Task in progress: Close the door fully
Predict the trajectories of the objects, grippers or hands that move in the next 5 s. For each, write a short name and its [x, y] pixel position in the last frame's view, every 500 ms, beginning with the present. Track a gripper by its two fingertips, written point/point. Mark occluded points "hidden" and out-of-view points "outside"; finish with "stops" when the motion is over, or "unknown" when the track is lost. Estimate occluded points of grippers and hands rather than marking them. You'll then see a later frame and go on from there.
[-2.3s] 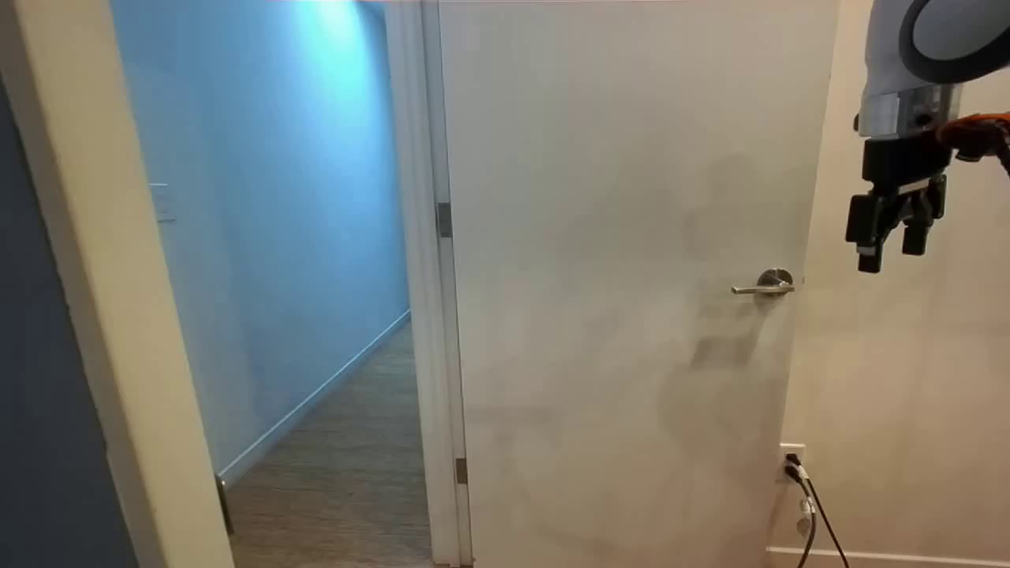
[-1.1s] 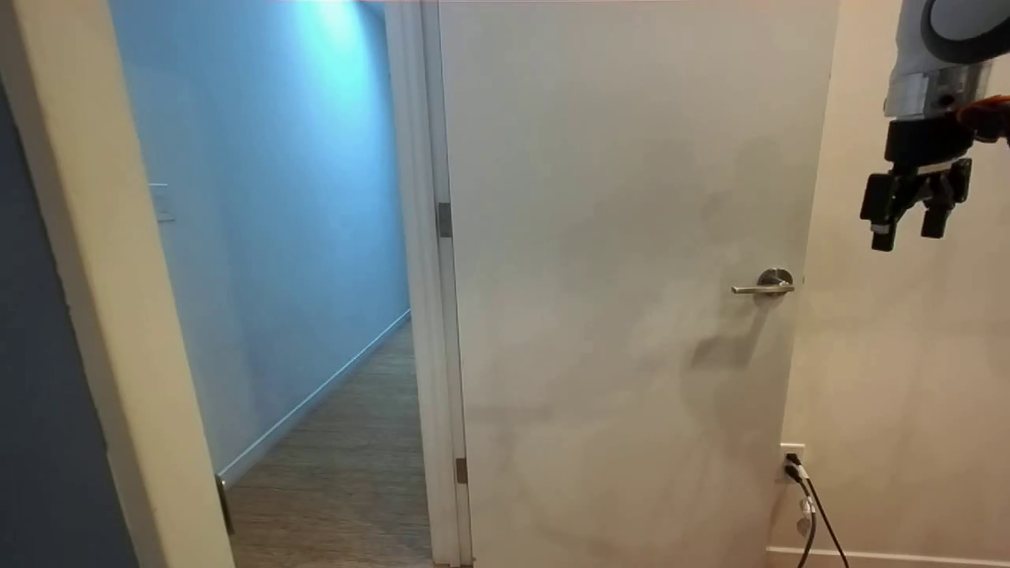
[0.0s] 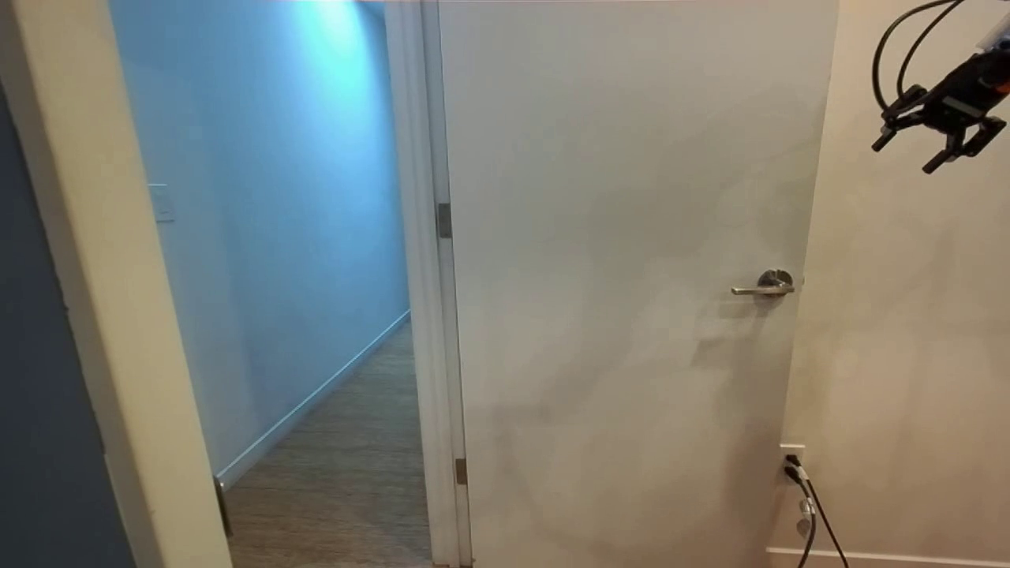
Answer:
white door with lever handle: [628, 276] [628, 276] [628, 276] [628, 276] [628, 276] [628, 276] [629, 276] [630, 276] [631, 276] [642, 276] [652, 276]
gripper: [926, 170]/[878, 150] [925, 171]/[877, 152] [920, 169]/[877, 145] [908, 166]/[873, 137] [888, 169]/[861, 136] [862, 167]/[844, 135] [825, 152]/[819, 138] [812, 148]/[812, 148] [820, 147]/[820, 147] [839, 145]/[839, 145] [900, 104]/[900, 103]

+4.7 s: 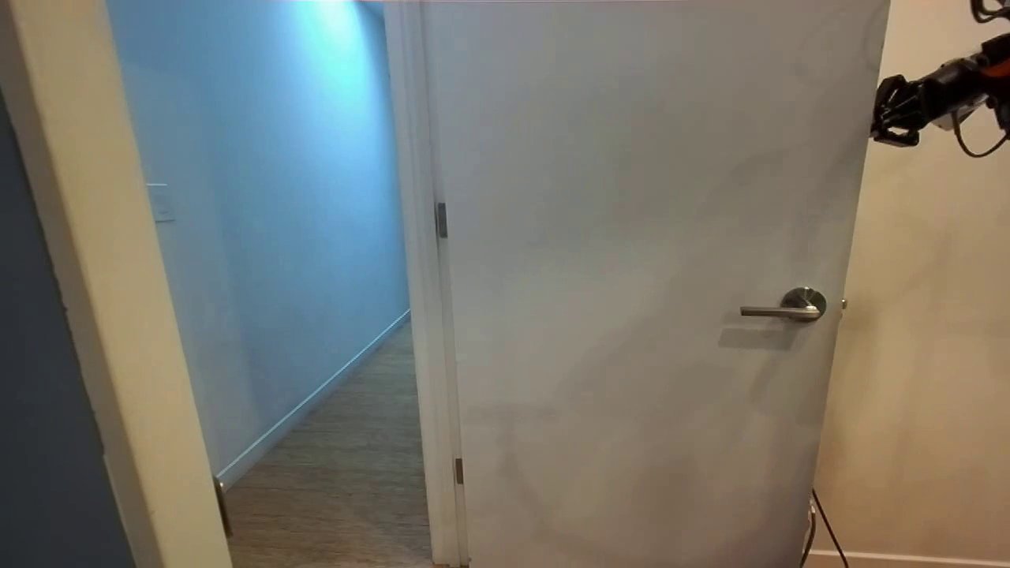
white door with lever handle: [645, 276] [656, 276] [649, 276] [639, 276] [588, 277] [515, 282] [406, 280] [323, 276] stops
gripper: [852, 139]/[852, 138] [910, 97]/[910, 96] [945, 70]/[945, 70] [980, 19]/[980, 18] [988, 13]/[988, 12] [945, 11]/[945, 10] outside [665, 17]/[665, 16] [613, 50]/[613, 49] [703, 126]/[689, 106] [887, 139]/[844, 122]

